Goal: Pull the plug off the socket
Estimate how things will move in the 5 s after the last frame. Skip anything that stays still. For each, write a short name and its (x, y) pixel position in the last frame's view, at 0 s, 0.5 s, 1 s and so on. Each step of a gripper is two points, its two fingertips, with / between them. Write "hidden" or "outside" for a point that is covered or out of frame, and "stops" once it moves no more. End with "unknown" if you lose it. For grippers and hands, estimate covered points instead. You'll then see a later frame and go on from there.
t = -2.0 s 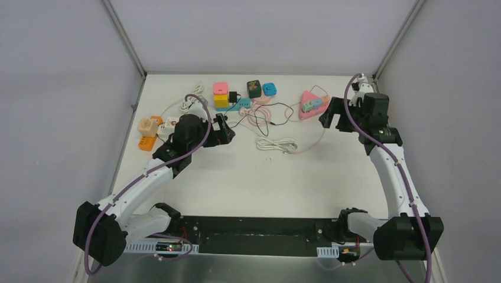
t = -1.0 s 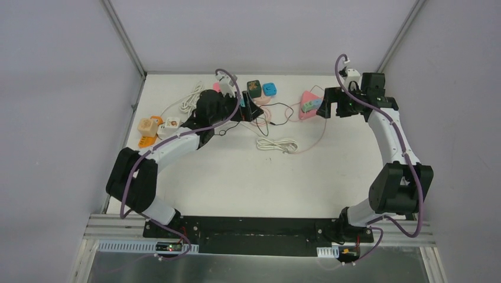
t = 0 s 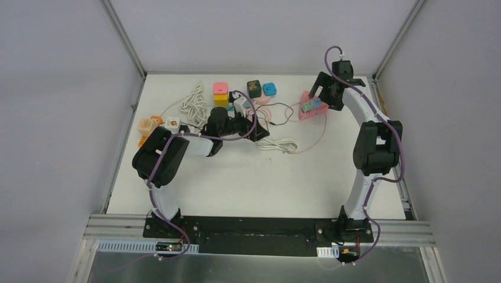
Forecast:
pink triangular socket: (312, 106) (312, 106) (312, 110) (311, 121) (312, 134) (312, 146) (308, 149) stops
small pink plug: (325, 101) (325, 101) hidden (322, 116) (324, 125) (324, 137) hidden hidden hidden (317, 138) (317, 138)
bundled white power cord: (276, 145) (276, 145) (276, 145) (276, 145) (277, 146) (277, 149) (275, 153) stops
robot's left gripper: (259, 120)/(269, 133) (259, 120)/(270, 133) (260, 122)/(269, 136) (257, 129)/(266, 144) (258, 127)/(266, 142) (258, 127)/(266, 142) (258, 126)/(267, 142) (266, 130)/(274, 147) (271, 137)/(280, 156) (270, 136)/(280, 155) (269, 133)/(280, 150)
robot's right gripper: (312, 97)/(330, 107) (314, 97)/(325, 105) (316, 102)/(322, 106) (318, 110)/(324, 113) (320, 127)/(326, 129) (319, 138)/(325, 139) (313, 141)/(319, 142) (300, 148)/(319, 146) (309, 148)/(328, 143) (313, 152)/(329, 145) (314, 152)/(329, 144)

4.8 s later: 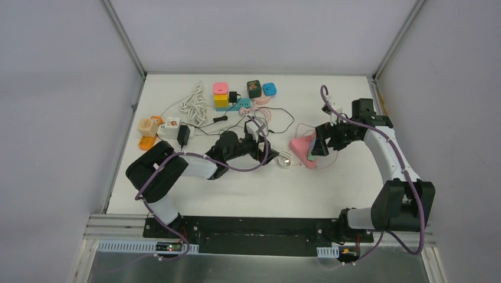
pink triangular socket: (305, 150) (305, 150) (305, 150) (305, 150) (305, 150) (305, 149) (305, 148) (300, 156) (295, 167) stops
small pink plug: (317, 138) (317, 138) (317, 138) (317, 138) (317, 138) hidden hidden hidden (307, 159) (308, 162) (308, 165)
bundled white power cord: (275, 155) (275, 155) (275, 155) (274, 154) (271, 153) (271, 152) (270, 151) (266, 152) (260, 152) stops
robot's left gripper: (268, 133)/(279, 151) (276, 139)/(288, 156) (282, 151)/(295, 169) (292, 153)/(307, 169) (303, 146)/(317, 155) (310, 149)/(321, 156) (311, 147)/(315, 151) (303, 155)/(306, 158) (291, 164)/(293, 168) (290, 167)/(291, 171) (291, 169)/(292, 173)
robot's right gripper: (313, 153)/(328, 145) (315, 150)/(330, 142) (316, 150)/(331, 142) (321, 145)/(340, 138) (329, 137)/(352, 134) (329, 136)/(352, 134) (329, 137)/(351, 135) (325, 139)/(346, 135) (316, 155)/(329, 143) (310, 169)/(312, 148) (310, 173)/(310, 153)

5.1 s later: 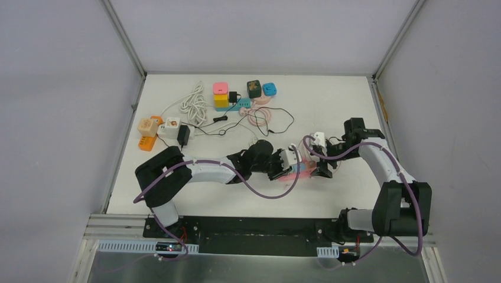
robot's left gripper: (292, 169)/(293, 173) (294, 168)/(294, 173) (291, 166)/(293, 179) (285, 162)/(289, 184) (290, 157)/(293, 178) (292, 160)/(295, 176) (295, 164)/(296, 173) stops
robot's right gripper: (311, 174)/(310, 155) (311, 175)/(309, 162) stops

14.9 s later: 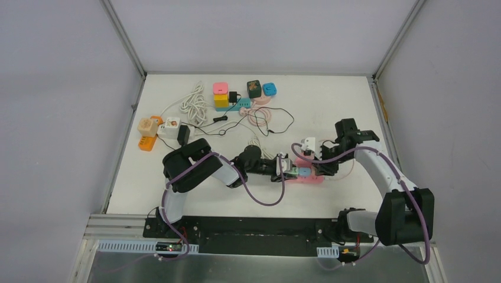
pink triangular socket: (304, 170) (303, 170) (303, 167) (303, 167) (303, 167) (302, 167) (301, 166) (299, 165) (300, 166) (303, 162) (304, 159)
small pink plug: (314, 170) (313, 170) (314, 167) (314, 167) (319, 161) (330, 127) (343, 90) (355, 69) (373, 53) (335, 105) (323, 120)
robot's right gripper: (316, 174)/(316, 168) (314, 180)/(314, 174) (314, 175)/(314, 169) (314, 178)/(314, 172) (320, 167)/(321, 160) (332, 134)/(336, 129) (345, 91)/(351, 86) (358, 74)/(364, 69) (379, 56)/(387, 50) (335, 106)/(340, 103) (320, 121)/(325, 119)

